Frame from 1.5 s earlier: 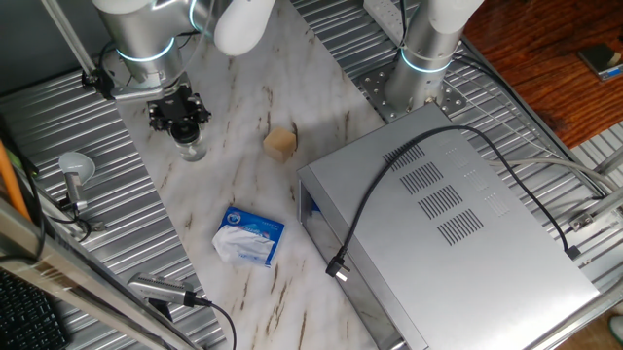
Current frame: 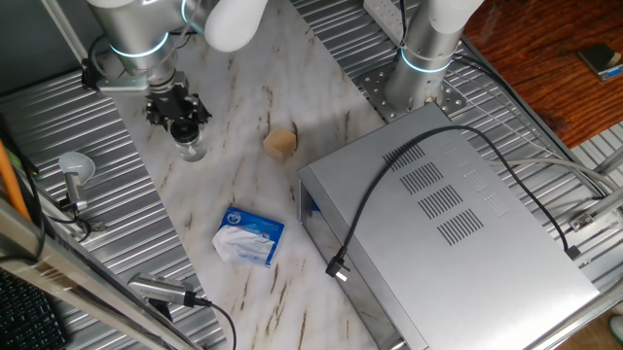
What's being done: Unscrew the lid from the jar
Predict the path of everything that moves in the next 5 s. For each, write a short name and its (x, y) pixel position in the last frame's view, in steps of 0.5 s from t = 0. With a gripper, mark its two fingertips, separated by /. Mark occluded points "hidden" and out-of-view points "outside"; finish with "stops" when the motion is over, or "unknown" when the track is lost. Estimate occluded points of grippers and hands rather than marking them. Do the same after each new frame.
black two-finger gripper: (165, 128)/(204, 124) (165, 124)/(202, 127) (165, 120)/(199, 130) (167, 118)/(196, 133) (168, 118)/(195, 135) (169, 119)/(195, 137) stops

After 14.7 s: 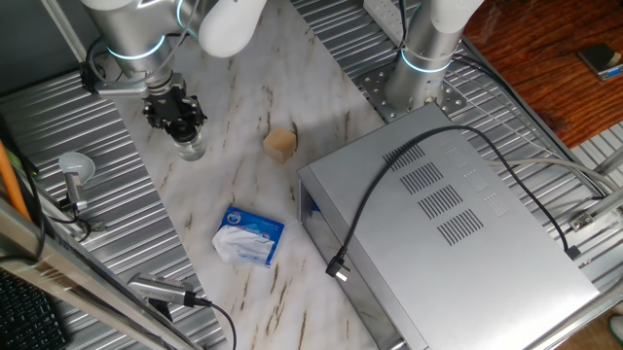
black two-finger gripper: (169, 133)/(197, 131) (169, 134)/(197, 130) (169, 134)/(197, 128) (168, 134)/(198, 126) (166, 132)/(200, 124) (164, 130)/(202, 122) (171, 129)/(191, 125) (178, 128)/(184, 128) stops

